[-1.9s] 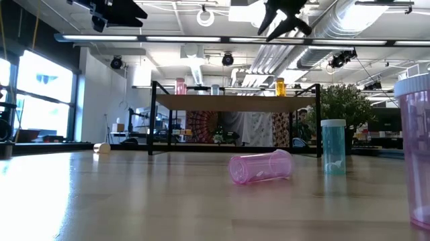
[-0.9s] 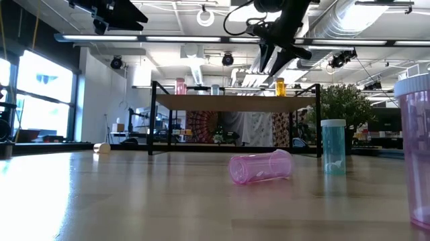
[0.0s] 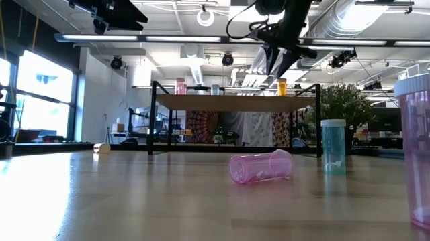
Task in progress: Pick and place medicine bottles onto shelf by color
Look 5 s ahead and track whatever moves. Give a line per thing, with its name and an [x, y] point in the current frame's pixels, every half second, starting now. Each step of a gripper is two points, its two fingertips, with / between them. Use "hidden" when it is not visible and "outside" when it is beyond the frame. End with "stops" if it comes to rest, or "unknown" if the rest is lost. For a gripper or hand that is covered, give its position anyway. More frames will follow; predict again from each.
robot's left gripper: [144, 29]/[148, 23] [143, 32]/[147, 26] [143, 33]/[147, 27] [146, 31]/[148, 23] [142, 29]/[139, 17] [120, 13]/outside outside outside outside outside outside
robot's right gripper: [268, 76]/[277, 79] [271, 77]/[280, 79] [271, 76]/[280, 78] [251, 33]/[259, 39] [255, 14]/[264, 21] [278, 18]/[285, 24] [289, 11]/[295, 17] stops

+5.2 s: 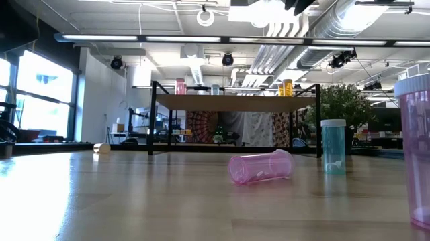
pink pill bottle: hidden hidden hidden hidden hidden [104, 48] [184, 45] [200, 26] [216, 7] [228, 1] hidden
robot's left gripper: outside outside outside outside outside [121, 41]/[110, 18] [186, 38]/[184, 26] [202, 24]/[201, 15] outside outside outside
robot's right gripper: [287, 11]/[294, 17] [286, 11]/[293, 17] [286, 11]/[293, 17] [286, 11]/[293, 17] [287, 9]/[293, 15] outside/[281, 5] outside outside/[240, 3] outside/[225, 9] outside outside

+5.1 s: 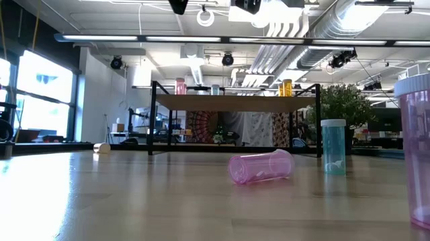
pink pill bottle: hidden hidden hidden hidden hidden hidden hidden [286, 19] [316, 20] [306, 46] [284, 62]
robot's right gripper: outside outside outside/[227, 5] outside/[223, 2] outside outside [266, 10]/[273, 10] [279, 22]/[286, 23] [310, 22]/[317, 24] [298, 45]/[304, 47] [280, 64]/[287, 66]

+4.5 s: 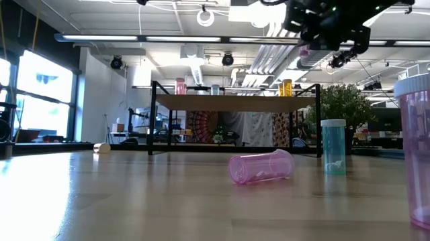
pink pill bottle: [306, 46] [284, 62] [260, 80] [253, 85] [250, 87] [252, 89] [255, 92] stops
robot's left gripper: outside outside outside outside outside outside outside outside [176, 4]/outside stops
robot's right gripper: [298, 45]/[304, 47] [280, 64]/[287, 66] [251, 81]/[257, 82] [244, 88]/[250, 89] [242, 91]/[248, 92] [240, 89]/[251, 91] [240, 83]/[253, 85] [240, 47]/[253, 51] [256, 23]/[268, 31] [272, 51]/[286, 57] [256, 76]/[270, 83]

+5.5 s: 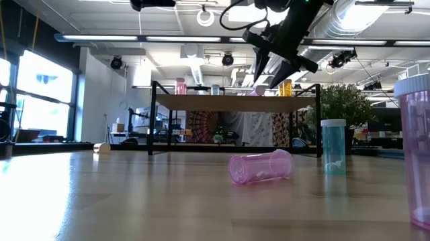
pink pill bottle: [255, 92] [255, 92] [255, 92] [256, 89] [257, 70] [258, 52] [259, 40] [250, 26] [244, 14] hidden hidden
robot's left gripper: [176, 5]/outside [176, 5]/outside [175, 6]/outside [175, 6]/outside [175, 6]/outside [177, 5]/outside [189, 19]/[191, 4] [203, 23]/[206, 2] [215, 19]/outside [226, 15]/outside outside
robot's right gripper: [255, 82]/[269, 88] [251, 88]/[266, 94] [252, 93]/[263, 96] [253, 89]/[261, 92] [252, 60]/[258, 63] [262, 39]/[265, 44] [271, 43]/[269, 43] [260, 29]/[255, 26] [257, 20]/[249, 16] [251, 2]/outside outside

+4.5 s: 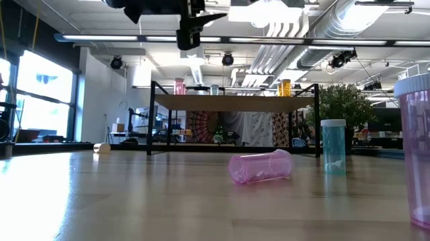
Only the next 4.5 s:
robot's left gripper: [226, 13]/outside outside outside outside outside outside outside outside [235, 17]/[238, 11] [233, 3]/outside
robot's right gripper: [250, 0]/outside outside outside outside outside outside outside outside outside outside

